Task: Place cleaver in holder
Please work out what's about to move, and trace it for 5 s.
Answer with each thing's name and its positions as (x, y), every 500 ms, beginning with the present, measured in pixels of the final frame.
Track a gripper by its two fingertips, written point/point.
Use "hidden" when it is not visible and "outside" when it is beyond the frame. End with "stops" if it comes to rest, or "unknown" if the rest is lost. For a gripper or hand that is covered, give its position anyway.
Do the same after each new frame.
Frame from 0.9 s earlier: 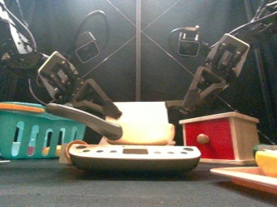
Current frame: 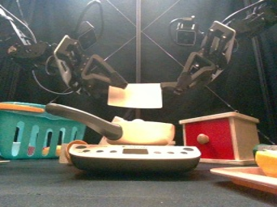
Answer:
toy cleaver with black handle: (141, 95) (144, 89) (142, 86) (140, 88) (141, 97) (141, 104) (140, 103) (140, 103) (140, 105) (138, 107) (135, 107)
left gripper: (126, 86)/(122, 90) (115, 63)/(113, 71) (101, 54)/(100, 62) (90, 54)/(90, 63) (89, 57)/(89, 66) (88, 60)/(88, 69) (88, 61)/(88, 70) (88, 62)/(88, 70) (88, 63)/(87, 71) stops
right gripper: (178, 92)/(175, 90) (175, 83)/(173, 80) (166, 76)/(164, 74) (157, 76)/(156, 74) (156, 84)/(154, 82) (154, 91)/(152, 89) (153, 89)/(151, 87) (153, 90)/(150, 88) (153, 92)/(150, 90) (152, 95)/(149, 92) (147, 93)/(144, 91)

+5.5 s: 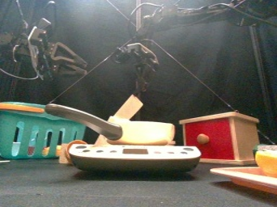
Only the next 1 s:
toy cleaver with black handle: (131, 106) (126, 108) (124, 110)
right gripper: (142, 92)/(138, 90) (138, 90)/(134, 89) (138, 90)/(131, 89)

